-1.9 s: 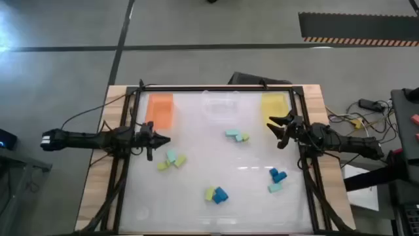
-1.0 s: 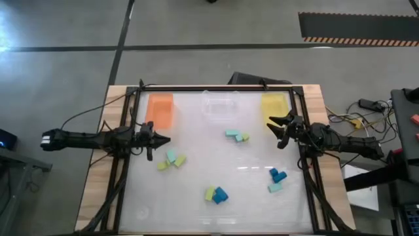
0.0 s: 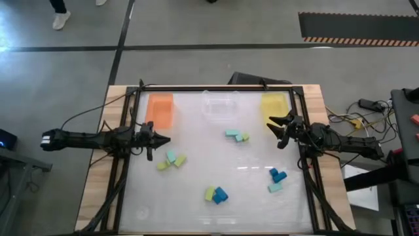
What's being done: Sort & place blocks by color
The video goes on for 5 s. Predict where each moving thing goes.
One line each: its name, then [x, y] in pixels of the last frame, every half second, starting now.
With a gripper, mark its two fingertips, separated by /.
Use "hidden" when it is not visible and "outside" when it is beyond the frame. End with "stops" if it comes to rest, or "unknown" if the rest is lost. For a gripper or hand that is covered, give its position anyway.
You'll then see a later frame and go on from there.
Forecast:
robot's left gripper: [171, 141]/[171, 141] [171, 141]/[171, 141] [168, 130]/[168, 130] [155, 120]/[155, 120] [150, 102]/[150, 102] [158, 96]/[158, 96] stops
robot's right gripper: [264, 126]/[267, 120] [268, 120]/[269, 116] [270, 118]/[271, 113] [277, 111]/[277, 107] [274, 105]/[274, 103] [263, 108]/[267, 104] [249, 118]/[252, 111] [248, 130]/[248, 123] [246, 136]/[245, 129] [243, 137]/[242, 130] [246, 140]/[243, 130]

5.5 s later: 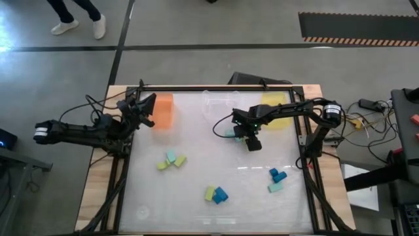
small green block: [245, 137] hidden hidden hidden [274, 98] [273, 102] [272, 106] [271, 107] [271, 108] [270, 109] hidden
robot's right gripper: [246, 143]/[244, 135] [247, 140]/[246, 136] [245, 133]/[247, 128] [252, 114]/[257, 113] [268, 99]/[273, 99] [270, 99]/[274, 99] [268, 106]/[273, 106] [268, 107]/[273, 107] [266, 105]/[273, 105] [261, 94]/[267, 95] [251, 110]/[257, 109]

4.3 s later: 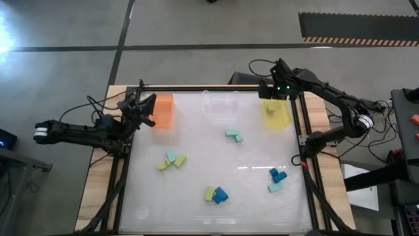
robot's left gripper: [156, 95]/[156, 95] [161, 97]/[161, 97] [170, 98]/[170, 98] [181, 133]/[181, 133] [173, 156]/[173, 156] [168, 170]/[168, 170] [164, 168]/[165, 173] [164, 161]/[167, 169] [167, 151]/[175, 152] [166, 154]/[174, 155] [171, 155]/[175, 155]
robot's right gripper: [264, 97]/[271, 97] [254, 101]/[260, 102] [248, 115]/[254, 113] [245, 112]/[250, 109] stops

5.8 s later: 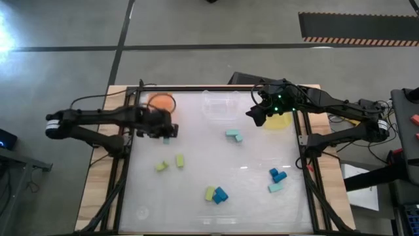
teal block: [166, 138] [159, 116] [159, 111] [160, 110] [160, 109] [161, 110] [161, 110] hidden hidden hidden hidden
robot's left gripper: [166, 135]/[171, 135] [157, 111]/[161, 111] [158, 109]/[162, 109] [158, 107]/[162, 108] [158, 106]/[163, 106] [157, 105]/[164, 106] [162, 99]/[169, 101] [179, 105]/[184, 108] [189, 113]/[192, 117] [187, 119]/[189, 124] [185, 118]/[187, 123]
robot's right gripper: [246, 114]/[250, 110] [246, 114]/[250, 110] [246, 114]/[250, 110] [246, 114]/[250, 110] [246, 114]/[250, 110] [246, 113]/[250, 110] [245, 118]/[249, 115] [244, 137]/[248, 134] [235, 169]/[237, 166] [228, 197]/[233, 192] [223, 198]/[229, 193]

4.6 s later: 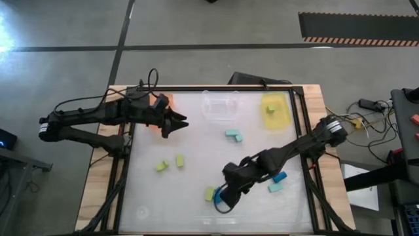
robot's right gripper: [228, 199]/[232, 194] [223, 199]/[230, 193] [223, 200]/[230, 194] [221, 199]/[228, 193] [221, 198]/[229, 192] [222, 198]/[229, 192] [225, 196]/[233, 191] [224, 196]/[232, 193] [221, 195]/[230, 192] [224, 195]/[229, 193] [227, 183]/[232, 182]

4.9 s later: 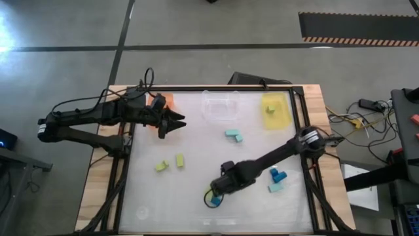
robot's left gripper: [185, 118]/[186, 123] [186, 116]/[187, 121] [188, 104]/[188, 107] [185, 94]/[187, 96] [184, 91]/[186, 94] [183, 90]/[186, 92] [183, 90]/[186, 92] [183, 95]/[186, 97] [172, 121]/[177, 124] [162, 143]/[166, 150] [157, 158]/[160, 165]
robot's right gripper: [226, 188]/[231, 186] [232, 155]/[237, 153] [233, 111]/[237, 109] [229, 95]/[232, 92] [222, 102]/[222, 98] [223, 106]/[222, 102] [222, 107]/[222, 102] [223, 104]/[224, 99] [224, 99]/[226, 94] [227, 109]/[228, 104] [223, 125]/[225, 120]

